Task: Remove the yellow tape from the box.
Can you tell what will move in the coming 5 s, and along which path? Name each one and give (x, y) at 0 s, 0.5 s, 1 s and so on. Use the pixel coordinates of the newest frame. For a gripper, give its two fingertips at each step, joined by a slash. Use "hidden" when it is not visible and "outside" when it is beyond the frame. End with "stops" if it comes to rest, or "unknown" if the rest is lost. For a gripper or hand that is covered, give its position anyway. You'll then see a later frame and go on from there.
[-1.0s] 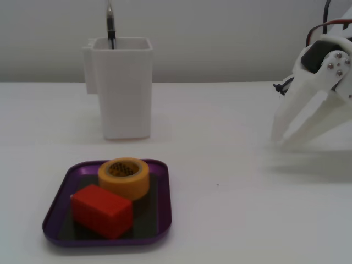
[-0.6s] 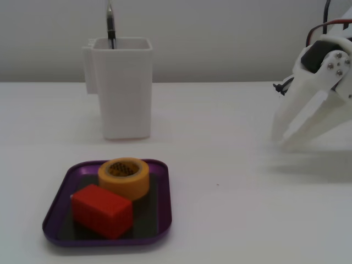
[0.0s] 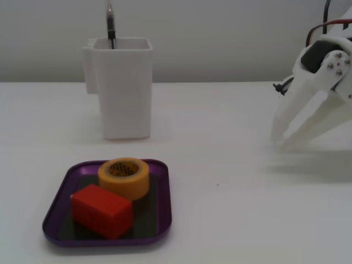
yellow tape roll: (124, 179) (124, 179) (124, 179) (124, 179) (124, 179) (124, 179) (124, 179) (124, 179) (125, 178) (138, 175) (170, 167)
white robot gripper: (274, 140)/(283, 147) (262, 54)/(268, 68) (190, 98)/(221, 109) (142, 163)/(179, 168) (123, 165)/(161, 170) (116, 162)/(154, 167) (122, 167)/(160, 172) (130, 172)/(164, 176) (133, 173)/(156, 178) (147, 173)/(164, 183) (179, 163)/(196, 171)

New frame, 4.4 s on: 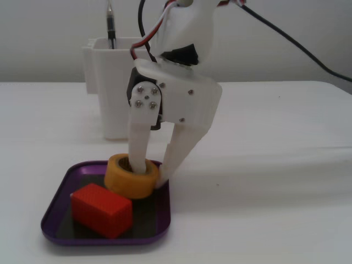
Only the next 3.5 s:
yellow tape roll: (131, 177) (163, 169) (195, 161) (220, 154) (219, 153) stops
white robot gripper: (140, 175)/(158, 186) (173, 165)/(189, 174) (205, 155)/(221, 162) (233, 129)/(249, 137) (243, 37)/(262, 66) (251, 66)/(280, 96) (255, 121)/(292, 144) (271, 136)/(293, 150)

